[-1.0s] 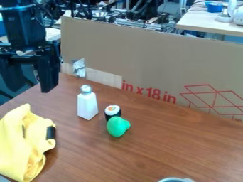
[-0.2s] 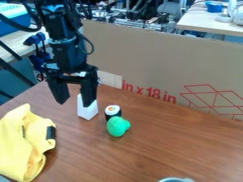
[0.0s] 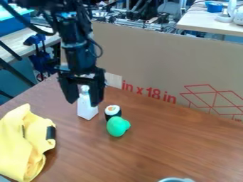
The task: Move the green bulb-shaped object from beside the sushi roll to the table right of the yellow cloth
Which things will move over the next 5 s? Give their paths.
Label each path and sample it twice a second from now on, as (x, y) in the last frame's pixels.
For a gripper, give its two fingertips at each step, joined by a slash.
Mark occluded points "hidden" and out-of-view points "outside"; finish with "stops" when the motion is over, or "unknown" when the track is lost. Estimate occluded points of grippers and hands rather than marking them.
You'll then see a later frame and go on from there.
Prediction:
green bulb-shaped toy: (118, 127) (118, 127) (118, 127) (117, 126) (117, 126) (117, 126) (111, 123) (93, 120) (66, 134) (64, 158) (62, 165)
black robot gripper: (72, 103)/(94, 106) (95, 108)/(114, 114) (105, 116)/(123, 125) (105, 119)/(123, 128) (105, 123)/(123, 130) (106, 126)/(123, 133) (100, 124)/(118, 131) (82, 122)/(102, 130) (55, 136)/(76, 144) (52, 160)/(72, 170) (49, 163)/(70, 174)

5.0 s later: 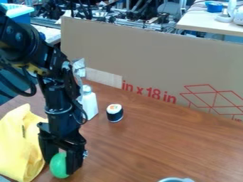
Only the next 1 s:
green bulb-shaped toy: (62, 165) (68, 168) (67, 168)
black robot gripper: (49, 163)/(70, 174) (49, 142)/(72, 152) (70, 122)/(95, 136)

